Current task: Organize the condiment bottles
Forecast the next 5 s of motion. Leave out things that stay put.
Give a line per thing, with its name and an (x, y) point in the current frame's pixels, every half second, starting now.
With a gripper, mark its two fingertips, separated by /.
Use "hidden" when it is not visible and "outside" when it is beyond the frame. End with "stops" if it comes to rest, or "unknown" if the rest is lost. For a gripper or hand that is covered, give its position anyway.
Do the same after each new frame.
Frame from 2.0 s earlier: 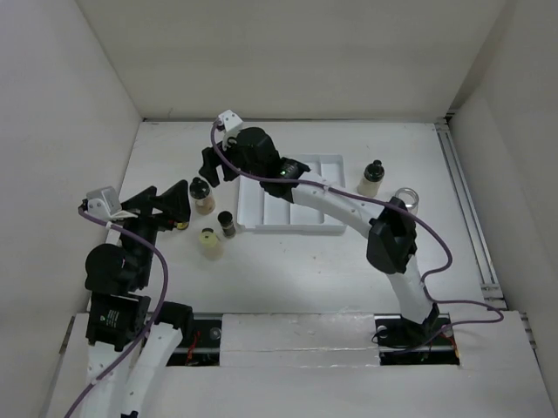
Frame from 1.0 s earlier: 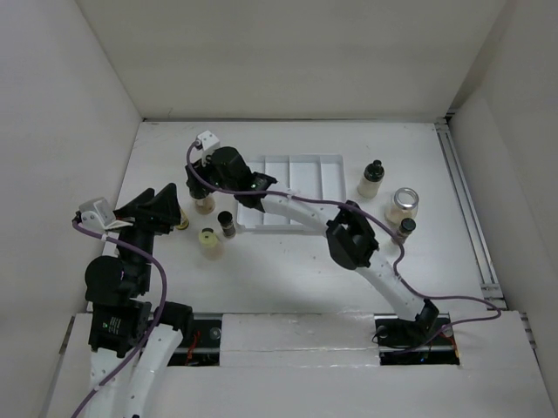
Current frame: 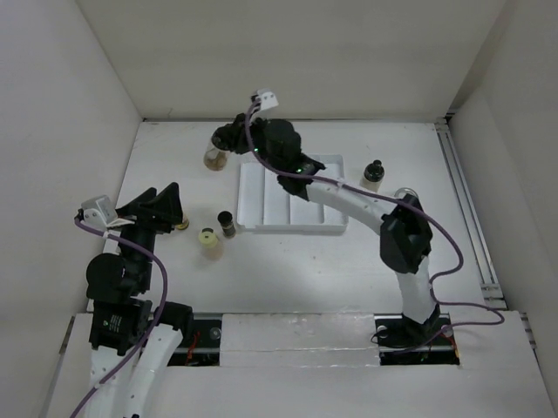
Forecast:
black-capped bottle of brown seasoning: (218, 151) (319, 154) (330, 156) (333, 164) stops
black-capped bottle of white seasoning: (371, 179) (371, 179) (371, 179) (371, 179) (371, 179) (371, 179) (371, 179) (366, 179) (349, 182) (334, 194) (334, 193)
left gripper: (154, 188)/(177, 183) (162, 186)/(184, 182) (166, 184)/(188, 181) (169, 184)/(191, 180) (171, 183)/(193, 180) (173, 183)/(195, 180) stops
right gripper: (215, 135)/(222, 148) (317, 144)/(329, 147) (326, 148)/(339, 150) (327, 156)/(342, 158) (339, 144)/(361, 149) (360, 157)/(378, 167) (364, 165)/(380, 174) (361, 169)/(376, 176) (347, 171)/(359, 181) (330, 183)/(344, 189) (330, 183)/(344, 189)

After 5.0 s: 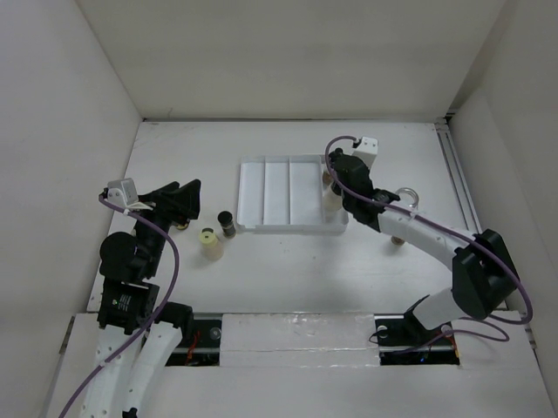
slim yellow-labelled bottle: (178, 213) (178, 213) (178, 213) (178, 213) (178, 213) (178, 213) (179, 212) (190, 199) (230, 154) (250, 153) (254, 159)
left gripper: (177, 182)/(199, 180) (177, 182)/(199, 180) (173, 183)/(194, 178) (144, 185)/(165, 173) (140, 183)/(161, 176) (145, 187)/(166, 180) (146, 187)/(168, 180) (148, 186)/(169, 180) (149, 187)/(170, 180) (154, 186)/(175, 179) (158, 184)/(179, 178)
right gripper: (330, 183)/(344, 189) (328, 192)/(344, 198) (310, 192)/(331, 197) (200, 205)/(224, 219) (169, 200)/(181, 213) (171, 200)/(178, 209) (173, 196)/(179, 205) (182, 176)/(189, 186) (229, 130)/(235, 140) (246, 130)/(254, 139) (248, 139)/(258, 146)

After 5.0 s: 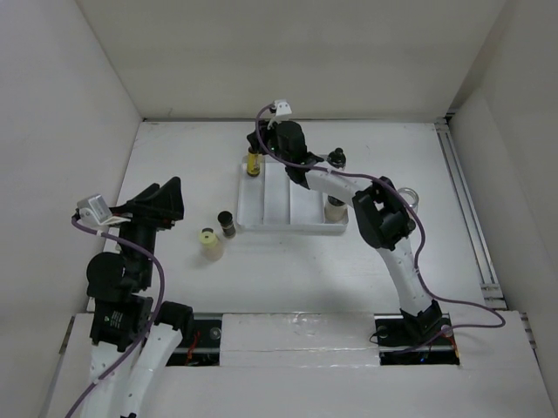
small dark spice jar: (227, 224) (227, 224) (227, 224) (227, 224) (227, 224) (227, 221) (227, 214) (251, 177) (252, 182) (250, 172) (253, 177)
right gripper: (248, 139)/(258, 146) (248, 139)/(260, 145) (242, 151)/(259, 160) (232, 195)/(243, 217) (222, 214)/(238, 238) (220, 215)/(234, 233) (220, 207)/(231, 217) (246, 168)/(258, 175) (246, 175)/(258, 181) (244, 165)/(257, 170) (245, 171)/(260, 174)

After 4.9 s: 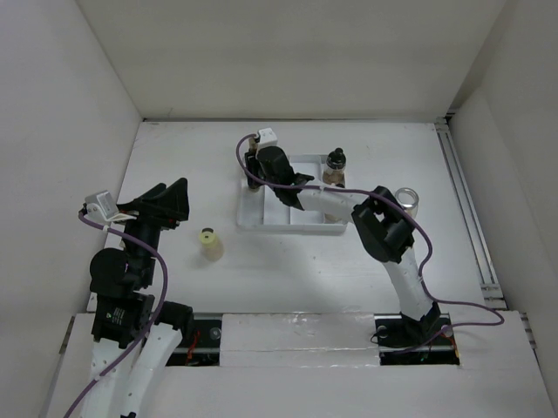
small brown spice jar: hidden hidden (403, 232) hidden (403, 232) (394, 227) (368, 206) (285, 206) (249, 202) stops
right gripper: (246, 169)/(259, 173) (243, 178)/(262, 179) (308, 175)/(323, 186) (382, 201)/(393, 236) (390, 213)/(407, 233) (388, 217)/(403, 229) (365, 200)/(375, 213) (280, 201)/(293, 208) (241, 206)/(257, 207) (236, 210)/(264, 209) (296, 179)/(316, 185)

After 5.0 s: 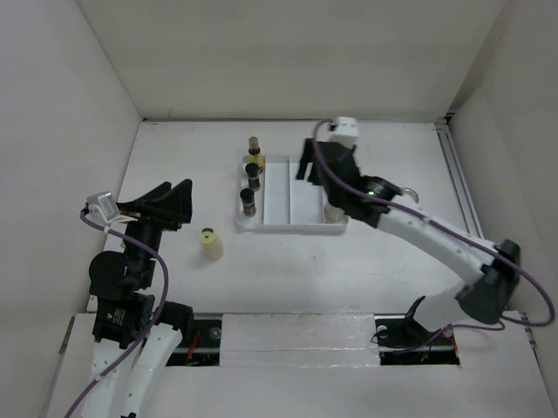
wide glass jar with silver rim: (402, 206) (402, 206) (402, 206) (394, 205) (387, 206) (386, 204) (380, 198) (353, 187) (325, 176) (306, 169) (307, 171)
right gripper: (299, 178)/(318, 184) (402, 192)/(418, 213) (388, 191)/(414, 209) (381, 195)/(406, 209) (372, 198)/(399, 211) (373, 197)/(397, 210) (365, 192)/(389, 203) (337, 181)/(362, 192) (310, 170)/(335, 180) (289, 162)/(317, 172) (276, 172)/(302, 185)

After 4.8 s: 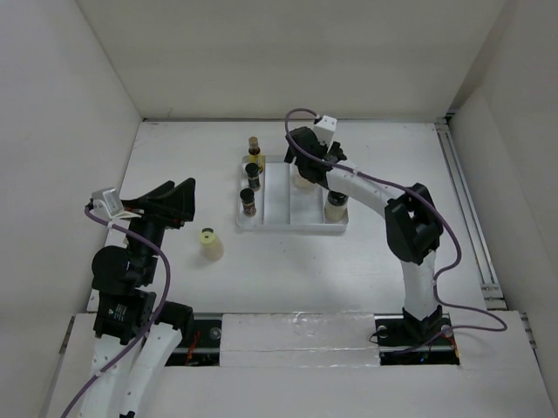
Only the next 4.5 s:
pale shaker with yellow lid: (210, 244) (210, 244) (210, 244) (210, 244) (215, 214) (257, 159) (274, 153) (277, 161) (280, 165) (280, 165)
left gripper: (173, 182)/(194, 179) (167, 183)/(188, 179) (161, 185)/(182, 179) (154, 187)/(175, 179) (154, 187)/(176, 179) (159, 186)/(185, 178) (163, 184)/(191, 177) (166, 183)/(195, 176) (170, 181)/(199, 176) (172, 180)/(201, 178)
right gripper: (286, 161)/(319, 173) (255, 198)/(264, 212) (229, 211)/(241, 230) (203, 223)/(217, 247) (207, 203)/(226, 225) (252, 151)/(269, 168) (269, 148)/(285, 155) (268, 159)/(289, 160) (269, 159)/(293, 159) (276, 145)/(297, 144)

